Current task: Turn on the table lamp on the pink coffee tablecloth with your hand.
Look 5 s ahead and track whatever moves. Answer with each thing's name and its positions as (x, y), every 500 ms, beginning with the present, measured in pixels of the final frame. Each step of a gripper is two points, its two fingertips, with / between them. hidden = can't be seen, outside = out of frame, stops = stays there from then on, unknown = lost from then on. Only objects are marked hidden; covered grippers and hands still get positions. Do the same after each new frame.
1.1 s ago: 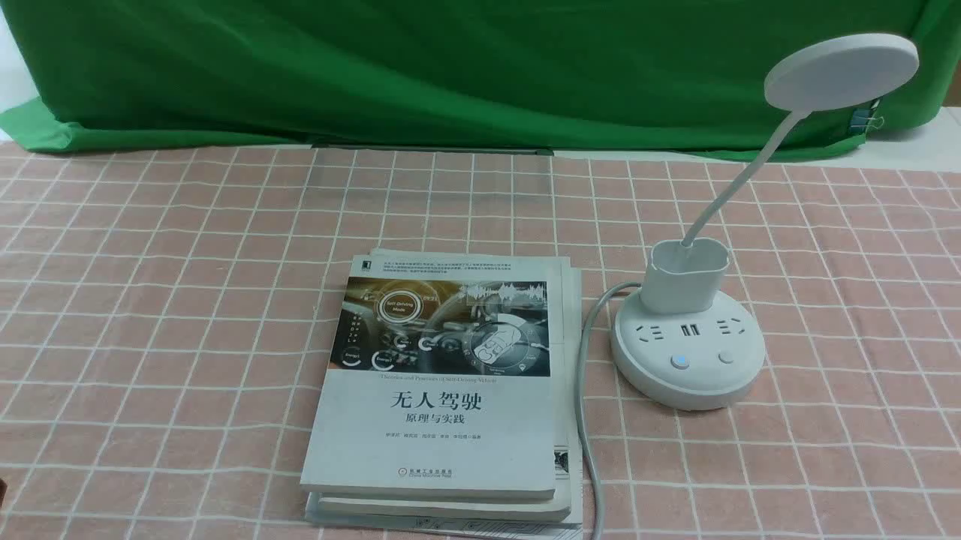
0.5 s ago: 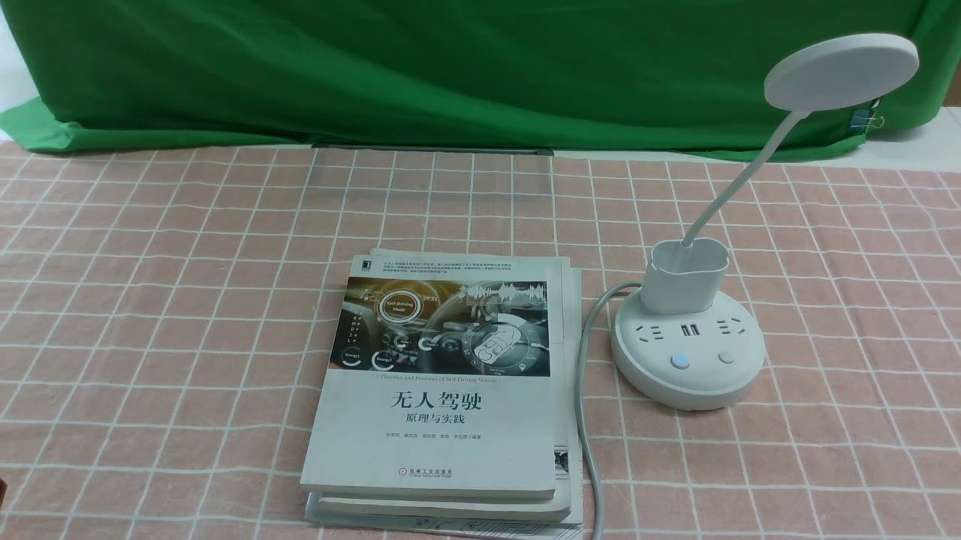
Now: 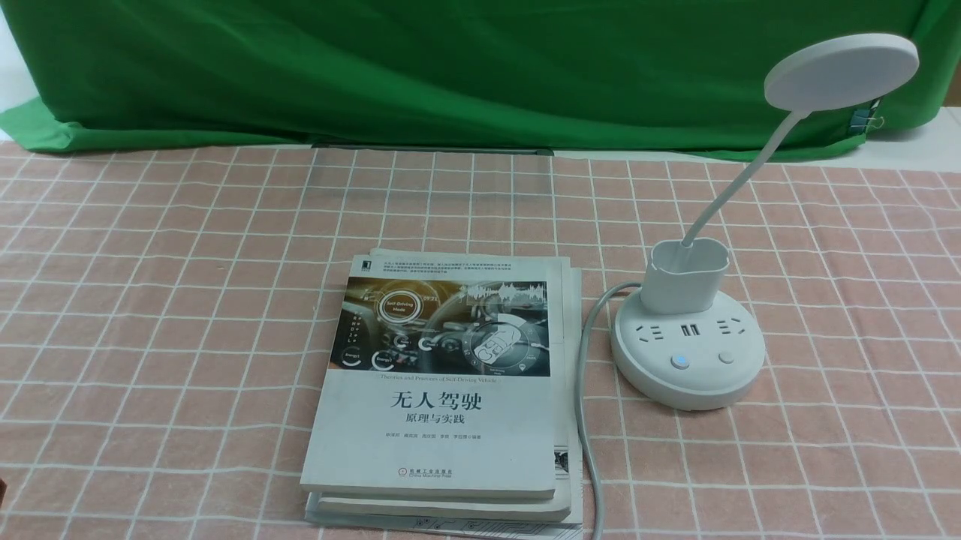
robot's right gripper: outside outside outside outside outside (903, 418)/(911, 417) (766, 352)/(771, 350) (730, 343)/(736, 341) (721, 355)/(726, 353) (742, 316)/(747, 314) (835, 411)/(842, 409)

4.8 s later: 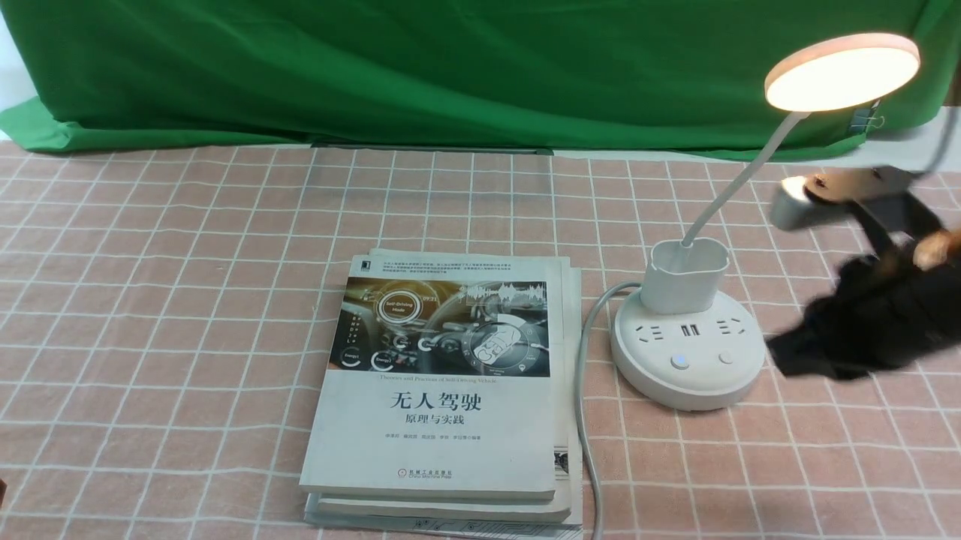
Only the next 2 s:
robot's right gripper: (787, 358)/(793, 357) (889, 405)/(900, 403) outside outside outside

